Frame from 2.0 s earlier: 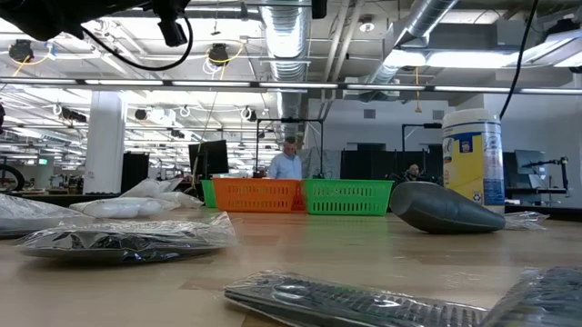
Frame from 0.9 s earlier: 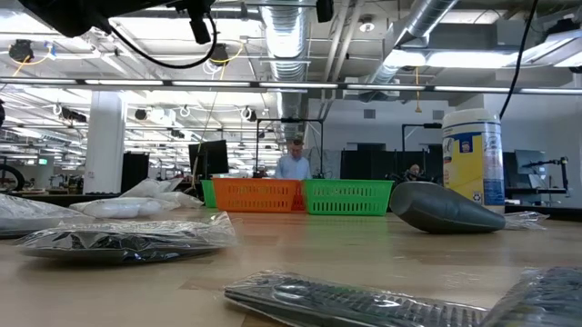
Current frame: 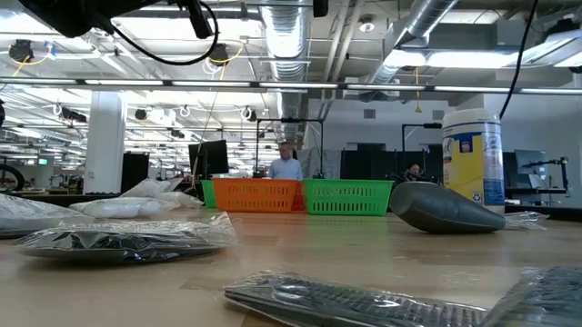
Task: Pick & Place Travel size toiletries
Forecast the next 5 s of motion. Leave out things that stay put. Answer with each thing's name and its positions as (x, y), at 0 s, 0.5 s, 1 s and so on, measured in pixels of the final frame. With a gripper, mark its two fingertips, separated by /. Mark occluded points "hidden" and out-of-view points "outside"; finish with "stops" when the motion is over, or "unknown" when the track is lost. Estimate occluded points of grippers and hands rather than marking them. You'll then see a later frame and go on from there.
round black compact mirror in clear wrapper: hidden hidden (238, 4) (263, 31) (289, 71) (272, 111) (262, 133) (261, 147) (260, 162) (258, 176) (257, 181)
robot's left gripper: outside outside outside (269, 32)/(269, 29) (288, 72)/(288, 69) (265, 115)/(265, 113) (253, 133)/(253, 132) (259, 152)/(259, 152) (258, 161)/(259, 161) (257, 176)/(257, 175) (253, 178)/(253, 177)
robot's right gripper: outside outside outside outside outside/(338, 31) (329, 11)/(340, 41) (330, 16)/(341, 45) stops

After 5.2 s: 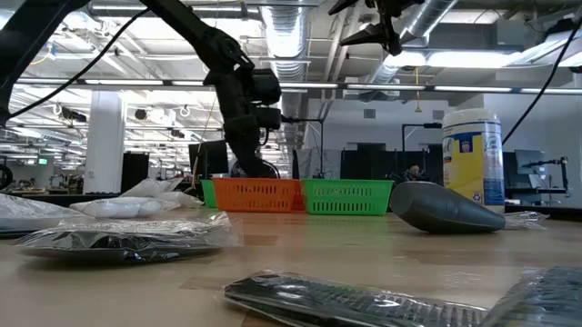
robot's left gripper: (255, 177)/(255, 177) (258, 177)/(258, 176) (256, 177)/(256, 177) (254, 177)/(254, 178) (258, 160)/(258, 161) (259, 142)/(261, 143) (267, 98)/(269, 97) (250, 84)/(252, 83) (210, 116)/(212, 114) (183, 147)/(190, 145) (167, 174)/(183, 166)

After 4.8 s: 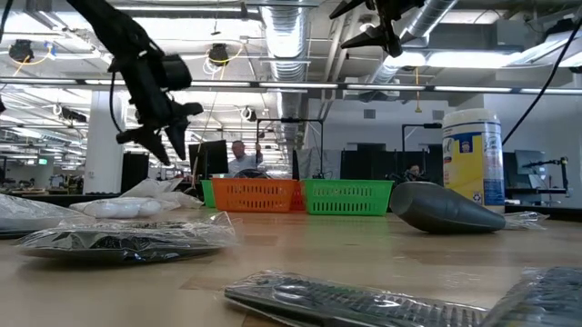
small white toiletry packet in clear wrapper: (150, 192) (150, 192) (150, 192) (149, 195) (149, 199) (148, 201) (149, 202) (162, 204) (176, 206) (185, 206) (185, 206)
smooth white toiletry item in plastic bag: (124, 208) (124, 208) (124, 208) (124, 208) (124, 208) (124, 208) (123, 208) (109, 208) (97, 208) (91, 208) (90, 208)
robot's left gripper: (171, 166)/(184, 161) (165, 181)/(182, 173) (153, 179)/(172, 173) (140, 189)/(161, 183) (152, 193)/(165, 185) (156, 182)/(167, 178) (145, 188)/(146, 188) (164, 208)/(164, 208) (192, 203)/(192, 203) (210, 185)/(210, 185) (151, 185)/(151, 185)
robot's right gripper: (330, 21)/(341, 48) (330, 21)/(341, 48) (330, 21)/(341, 48) (330, 21)/(341, 48) (330, 21)/(341, 48) (330, 21)/(341, 48) (330, 21)/(341, 48) (329, 17)/(340, 45) (325, 18)/(335, 47) (285, 29)/(303, 70) (267, 63)/(298, 99)

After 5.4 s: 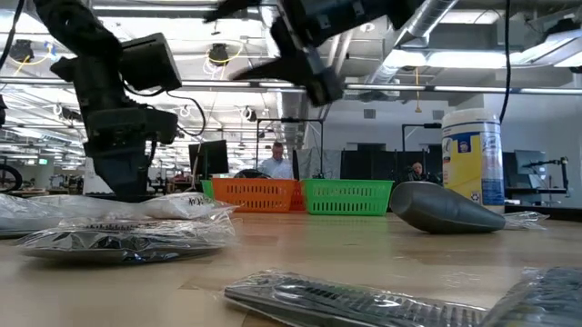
small white toiletry packet in clear wrapper: (185, 206) (191, 208) (193, 209) (193, 209) (198, 209) (205, 210) (215, 210) (227, 211) (239, 212) stops
smooth white toiletry item in plastic bag: (90, 208) (67, 206) (60, 205) stops
robot's left gripper: (134, 209)/(134, 209) (137, 220)/(137, 220) (158, 193)/(158, 193) (175, 191)/(175, 191) (164, 216)/(164, 216) (172, 193)/(172, 193) (153, 189)/(153, 189) (171, 189)/(171, 189) (205, 201)/(205, 201) (211, 174)/(211, 174) (198, 205)/(198, 205)
robot's right gripper: (207, 24)/(232, 76) (205, 35)/(231, 86) (205, 36)/(231, 87) (211, 52)/(238, 99) (210, 50)/(238, 98) (214, 55)/(245, 103) (217, 61)/(248, 108) (220, 65)/(254, 112) (260, 118)/(303, 155) (253, 113)/(294, 151) (253, 115)/(293, 152)

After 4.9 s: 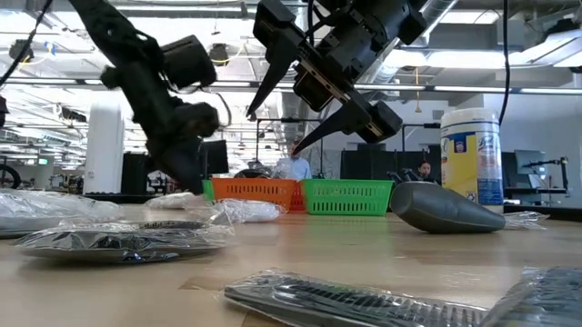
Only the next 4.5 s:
small white toiletry packet in clear wrapper: (242, 212) (252, 213) (252, 213) (252, 213) (257, 213) (268, 212) (262, 172) (255, 132) (250, 101) (265, 114)
robot's left gripper: (201, 197)/(201, 197) (182, 182)/(182, 182) (194, 177)/(202, 163) (180, 214)/(196, 189) (219, 212)/(235, 184) (229, 208)/(238, 192) (236, 178)/(236, 178) (251, 73)/(251, 73) (254, 73)/(254, 73) (259, 93)/(259, 93)
robot's right gripper: (253, 115)/(293, 152) (257, 120)/(299, 155) (257, 120)/(298, 156) (257, 120)/(297, 155) (256, 120)/(297, 155) (257, 120)/(297, 155) (256, 118)/(296, 155) (223, 60)/(254, 109) outside outside

